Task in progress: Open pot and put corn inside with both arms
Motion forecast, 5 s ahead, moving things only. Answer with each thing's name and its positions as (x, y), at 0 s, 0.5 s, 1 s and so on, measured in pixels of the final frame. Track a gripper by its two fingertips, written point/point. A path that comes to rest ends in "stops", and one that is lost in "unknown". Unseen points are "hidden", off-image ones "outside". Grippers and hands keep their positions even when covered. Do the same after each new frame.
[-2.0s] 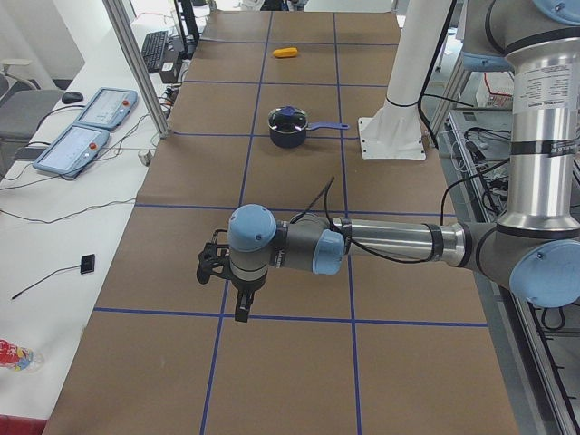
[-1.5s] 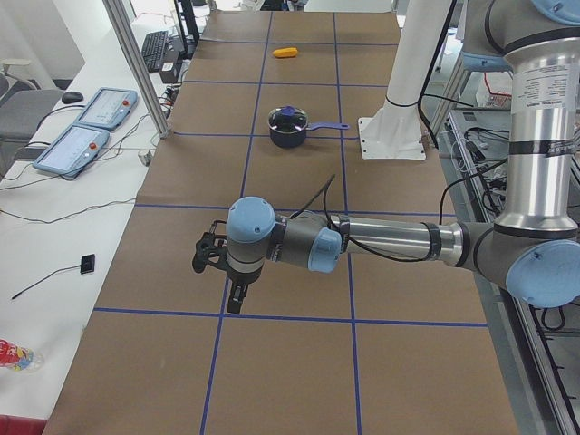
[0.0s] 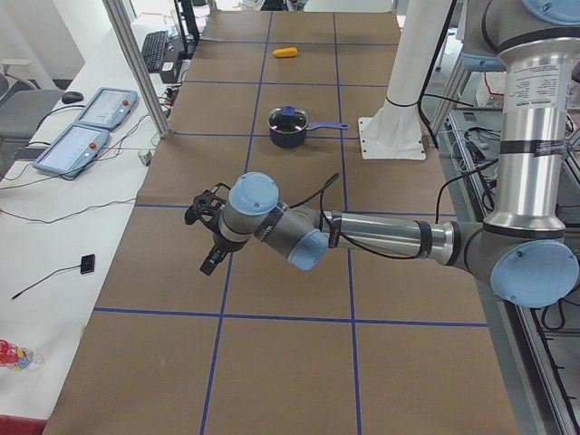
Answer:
robot's left gripper: (209, 268)/(228, 242) (218, 227)/(232, 202) (242, 180)/(249, 158) (267, 135)/(270, 118) (291, 120)/(292, 104) (295, 116)/(296, 102) (294, 118)/(294, 104) (292, 116)/(292, 103) (286, 118)/(287, 105) stops
robot's right gripper: outside (280, 4)/outside (276, 12)/(275, 5) (274, 17)/(274, 10) stops

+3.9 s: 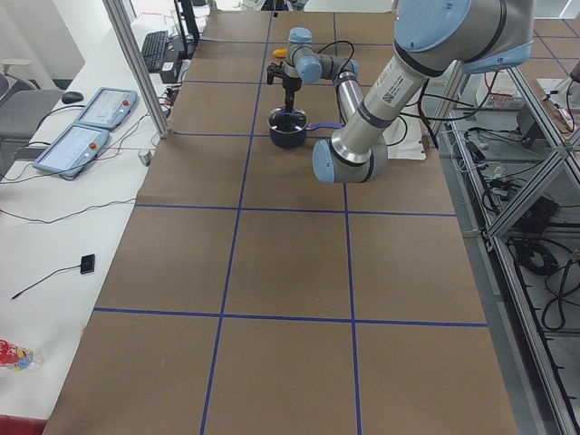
glass pot lid with blue knob: (287, 118) (287, 118) (287, 118) (287, 118) (288, 116) (289, 115) (277, 130) (266, 145) (259, 164) (260, 190) (260, 207)
robot's left gripper: (286, 118)/(287, 105) (284, 119)/(285, 106) (285, 119)/(286, 106) (286, 121)/(287, 109) (287, 120)/(288, 110) (289, 115)/(290, 105) (283, 116)/(285, 106) (266, 136)/(270, 125) (252, 167)/(259, 157) (253, 198)/(261, 187) (255, 208)/(262, 196)

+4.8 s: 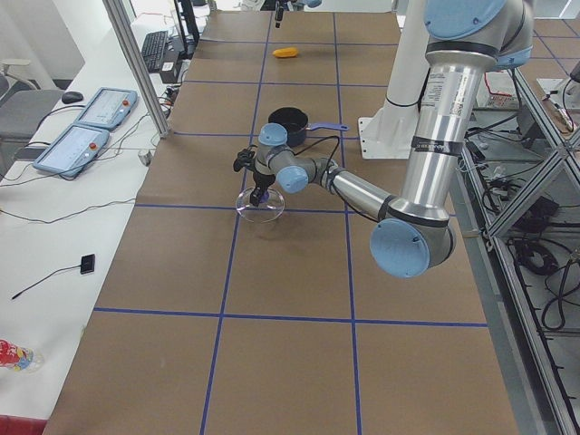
glass pot lid with blue knob: (260, 204) (260, 211) (259, 218) (259, 226) stops
robot's left gripper: (255, 206)/(263, 194) (257, 209)/(264, 197) (255, 221)/(263, 208) (254, 226)/(263, 214) (249, 224)/(262, 206) (226, 226)/(241, 206) (199, 266)/(221, 243) (200, 282)/(224, 258) (201, 283)/(224, 259) (204, 288)/(227, 262) (214, 315)/(228, 284)
robot's right gripper: (278, 29)/(277, 22) (278, 29)/(278, 22) (279, 29)/(278, 23) (279, 29)/(278, 23) (279, 29)/(278, 23) (280, 34)/(279, 27) (284, 45)/(283, 36) (289, 54)/(287, 46) (289, 57)/(288, 50) (285, 55)/(284, 51) (276, 45)/(275, 41)

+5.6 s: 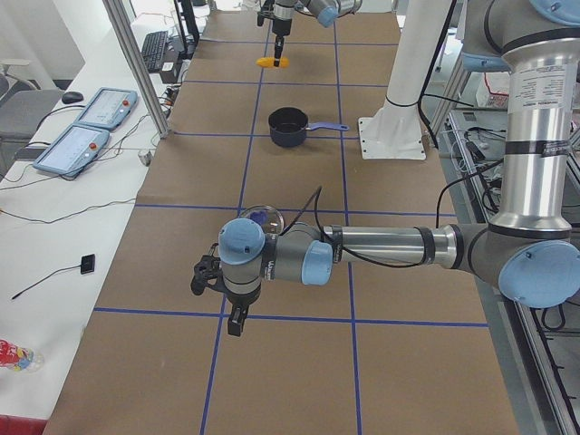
yellow corn cob: (272, 63) (279, 83) (286, 101) (286, 110) (288, 120) (290, 130) stops
robot's left gripper: (238, 328)/(249, 296) (242, 329)/(252, 296) (243, 330)/(253, 297) (245, 332)/(254, 299) (245, 333)/(255, 299) (247, 334)/(256, 301) (254, 337)/(262, 304) (257, 326)/(264, 292) (259, 316)/(266, 283) stops
robot's right gripper: (276, 67)/(276, 63) (288, 96)/(289, 91) (289, 107)/(290, 102) (290, 116)/(291, 110) (288, 119)/(290, 111) (283, 111)/(286, 100) (267, 78)/(269, 67) (263, 37)/(261, 27) (282, 15)/(279, 5) (295, 6)/outside (297, 7)/outside

